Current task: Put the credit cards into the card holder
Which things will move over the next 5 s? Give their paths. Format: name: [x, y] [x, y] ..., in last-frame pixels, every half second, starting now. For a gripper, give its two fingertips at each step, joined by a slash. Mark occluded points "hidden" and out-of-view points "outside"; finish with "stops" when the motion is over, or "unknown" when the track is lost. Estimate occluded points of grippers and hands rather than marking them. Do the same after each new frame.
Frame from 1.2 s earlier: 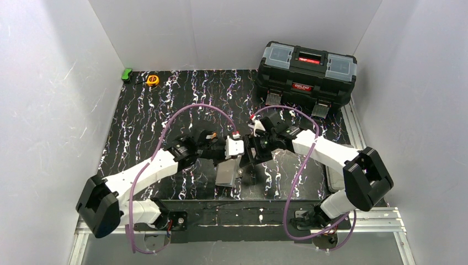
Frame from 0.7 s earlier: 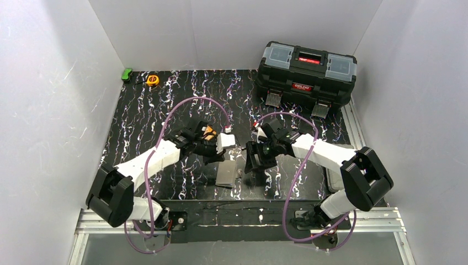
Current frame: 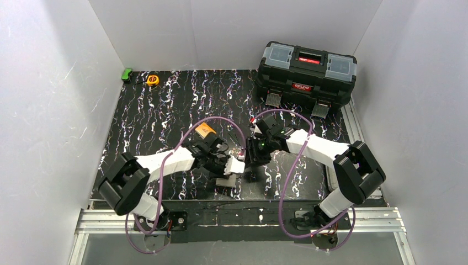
grey card holder: [227, 173] [232, 172] [233, 171] [233, 171] [233, 171] [233, 171] [227, 171] [217, 170] stops
robot's left gripper: [229, 179]/[229, 179] [235, 176]/[235, 176] [227, 124]/[234, 143] [197, 140]/[208, 152] [201, 155]/[207, 172] [202, 154]/[207, 171] [197, 155]/[203, 173] [195, 163]/[199, 182] [203, 164]/[205, 183] [205, 162]/[206, 178] [197, 149]/[202, 168]
robot's right gripper: [244, 167]/[251, 167] [265, 163]/[266, 163] [277, 166]/[277, 166] [247, 158]/[260, 159] [238, 168]/[250, 168] [237, 171]/[248, 171] [230, 166]/[235, 166] [216, 162]/[223, 161] [224, 161]/[232, 159] [218, 160]/[228, 158] [217, 162]/[229, 159]

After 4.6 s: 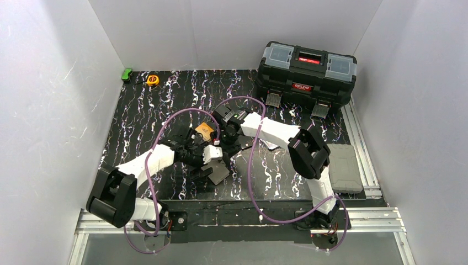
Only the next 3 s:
robot's left gripper: [205, 163]/[206, 179] [199, 149]/[203, 168] [187, 146]/[194, 166] [197, 167]/[200, 187] [203, 166]/[201, 183] [211, 170]/[206, 181] [210, 178]/[209, 180]
robot's right gripper: [218, 161]/[229, 158] [216, 162]/[228, 158] [220, 160]/[228, 158] [223, 157]/[224, 156] [227, 158]/[227, 158] [225, 158]/[225, 158] [221, 160]/[221, 160]

